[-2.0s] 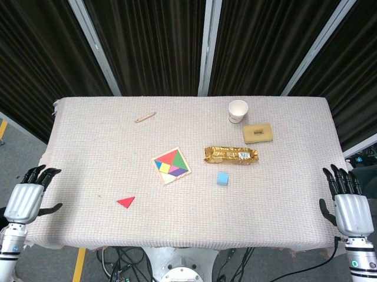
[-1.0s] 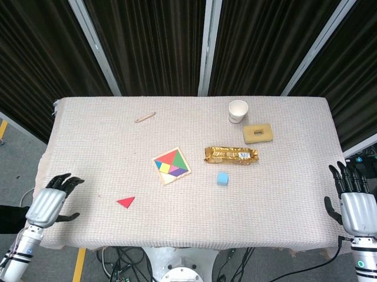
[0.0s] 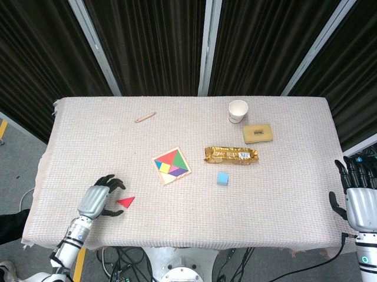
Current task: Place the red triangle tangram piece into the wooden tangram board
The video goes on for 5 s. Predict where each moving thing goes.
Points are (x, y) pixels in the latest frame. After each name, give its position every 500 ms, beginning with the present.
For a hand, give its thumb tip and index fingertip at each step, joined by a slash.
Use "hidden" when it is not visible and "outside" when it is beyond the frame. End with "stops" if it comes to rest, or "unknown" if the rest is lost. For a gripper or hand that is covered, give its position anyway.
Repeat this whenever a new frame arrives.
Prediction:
red triangle tangram piece: (126, 202) (126, 202) (126, 202) (126, 202) (126, 201) (126, 199) (126, 199) (126, 199) (134, 192) (148, 184) (159, 181)
left robot hand: (123, 211)/(125, 189) (127, 211)/(127, 190) (128, 211)/(127, 192) (128, 210)/(126, 193) (129, 208)/(126, 192) (129, 207)/(125, 194) (128, 206)/(124, 195) (127, 206)/(125, 195) (135, 200)/(133, 188) (149, 191)/(148, 180) (159, 188)/(158, 177)
right robot hand: (331, 192)/(336, 160) (331, 193)/(336, 161) (332, 193)/(336, 161) (333, 194)/(337, 162) (333, 194)/(338, 162) (333, 194)/(338, 162) (332, 194)/(338, 162) (333, 193)/(338, 162) (337, 193)/(344, 161) (349, 190)/(360, 159) (360, 190)/(373, 160)

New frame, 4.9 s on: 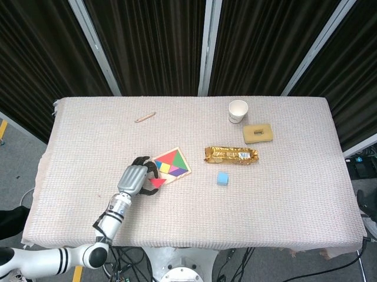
red triangle tangram piece: (157, 182) (165, 177) (167, 178) (167, 177) (168, 177) stops
left robot hand: (158, 189)/(157, 178) (164, 184)/(165, 173) (165, 186)/(167, 174) (166, 184)/(169, 173) (168, 184)/(170, 173) (169, 184)/(171, 173) (169, 183)/(172, 172) (169, 183)/(172, 172) (168, 181)/(172, 170) (167, 179)/(171, 167) (164, 188)/(171, 173)

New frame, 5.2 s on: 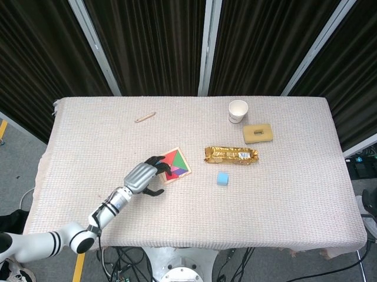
left robot hand: (163, 190)/(171, 175) (163, 192)/(174, 173) (165, 193)/(175, 174) (165, 193)/(175, 174) (164, 193)/(174, 173) (168, 192)/(177, 175) (169, 193)/(176, 180) (167, 192)/(174, 180) (164, 190)/(171, 177) (164, 185)/(171, 172) (163, 182)/(169, 170)

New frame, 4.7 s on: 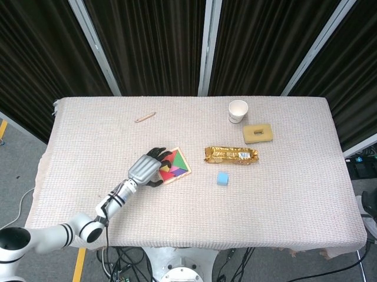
left robot hand: (163, 181)/(170, 167) (163, 183)/(169, 171) (163, 183)/(169, 172) (163, 184)/(168, 173) (164, 183)/(170, 172) (164, 183)/(169, 171) (165, 183)/(169, 173) (166, 185)/(175, 169) (167, 189)/(178, 168) (170, 192)/(178, 170) (174, 192)/(179, 171)

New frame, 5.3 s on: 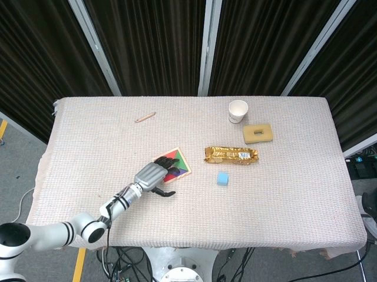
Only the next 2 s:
left robot hand: (175, 192)/(179, 172) (176, 192)/(180, 171) (178, 190)/(181, 170) (168, 183)/(173, 159) (87, 193)/(87, 161)
right robot hand: (364, 192)/(376, 161) (365, 192)/(376, 161) (366, 192)/(376, 161) (365, 192)/(376, 161) (355, 199)/(365, 169)

